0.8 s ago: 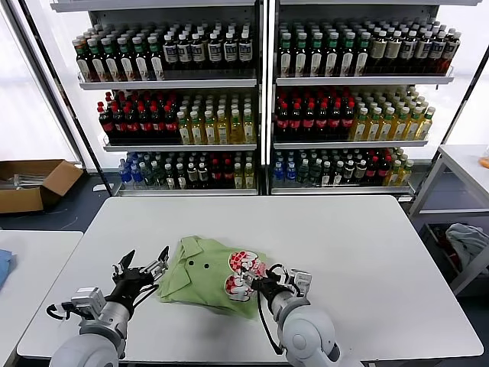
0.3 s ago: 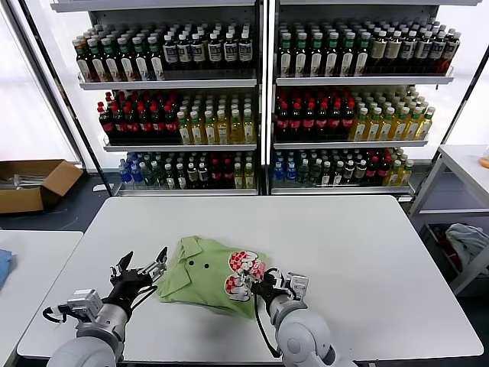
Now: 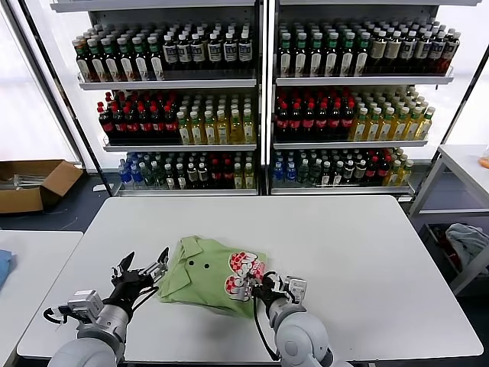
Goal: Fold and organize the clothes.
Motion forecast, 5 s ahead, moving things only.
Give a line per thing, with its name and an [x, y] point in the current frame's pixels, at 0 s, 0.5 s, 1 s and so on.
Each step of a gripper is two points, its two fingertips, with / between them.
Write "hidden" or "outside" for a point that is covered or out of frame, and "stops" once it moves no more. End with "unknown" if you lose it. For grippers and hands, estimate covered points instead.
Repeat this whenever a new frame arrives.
green printed polo shirt: [214, 276] [217, 274] [247, 262] [249, 263] stops
robot's left gripper: [136, 254]/[168, 250] [135, 254]/[167, 249] [138, 253]/[170, 248] [142, 255]/[173, 251] [138, 256]/[170, 251] [143, 258]/[175, 253] [145, 260]/[176, 256] [145, 262]/[177, 258] [144, 262]/[176, 258] [141, 259]/[174, 254] [137, 250]/[170, 245]
robot's right gripper: [263, 278]/[247, 276] [259, 275]/[257, 275] [288, 249]/[285, 250] [300, 239]/[280, 243] [285, 260]/[255, 266] [287, 276]/[258, 279] [287, 272]/[257, 273] [278, 275]/[247, 275] [278, 284]/[249, 281] [290, 263]/[261, 258] [357, 243]/[325, 239]

